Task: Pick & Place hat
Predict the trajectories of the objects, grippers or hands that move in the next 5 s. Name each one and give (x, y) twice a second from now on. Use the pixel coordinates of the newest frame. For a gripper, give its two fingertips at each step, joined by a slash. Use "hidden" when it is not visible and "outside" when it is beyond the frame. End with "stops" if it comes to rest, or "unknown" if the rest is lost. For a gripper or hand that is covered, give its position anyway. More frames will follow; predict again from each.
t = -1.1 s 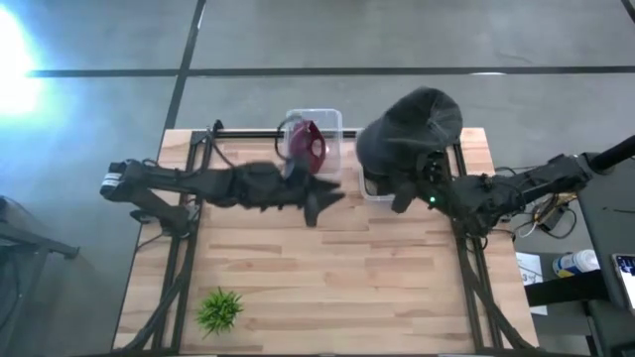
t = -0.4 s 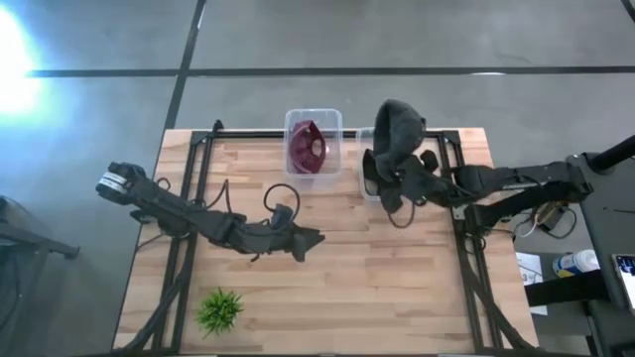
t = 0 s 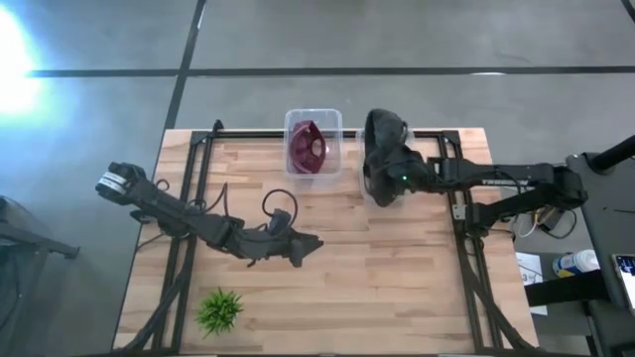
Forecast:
dark gray cap: (387, 151) (385, 164) (385, 168) stops
robot's left gripper: (319, 237)/(323, 241) (315, 239)/(320, 244) (316, 239)/(320, 243) (320, 238)/(322, 245) (320, 212)/(315, 220) (274, 212)/(268, 220) (250, 209)/(242, 219) (255, 212)/(249, 224) (246, 208)/(243, 221) (249, 212)/(247, 224) (250, 207)/(249, 219)
robot's right gripper: (379, 176)/(379, 176) (376, 194)/(377, 194) (373, 187)/(378, 182) (377, 186)/(381, 176) (412, 204)/(413, 194) (426, 203)/(426, 194) (417, 213)/(417, 203) (413, 217)/(414, 208) stops

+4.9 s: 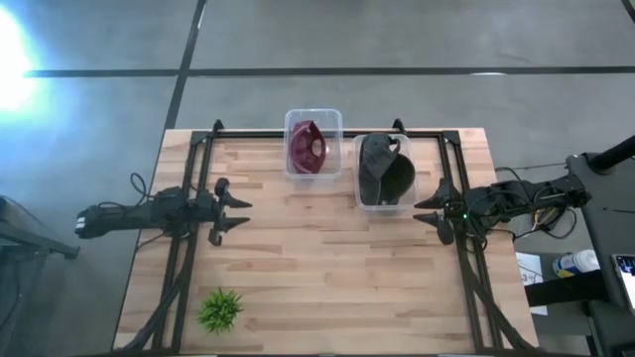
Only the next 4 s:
robot's right gripper: (413, 217)/(414, 208) (413, 217)/(414, 208) (414, 218)/(415, 208) (426, 198)/(425, 189) (418, 216)/(416, 204) (407, 232)/(403, 221) (405, 227)/(402, 216) stops

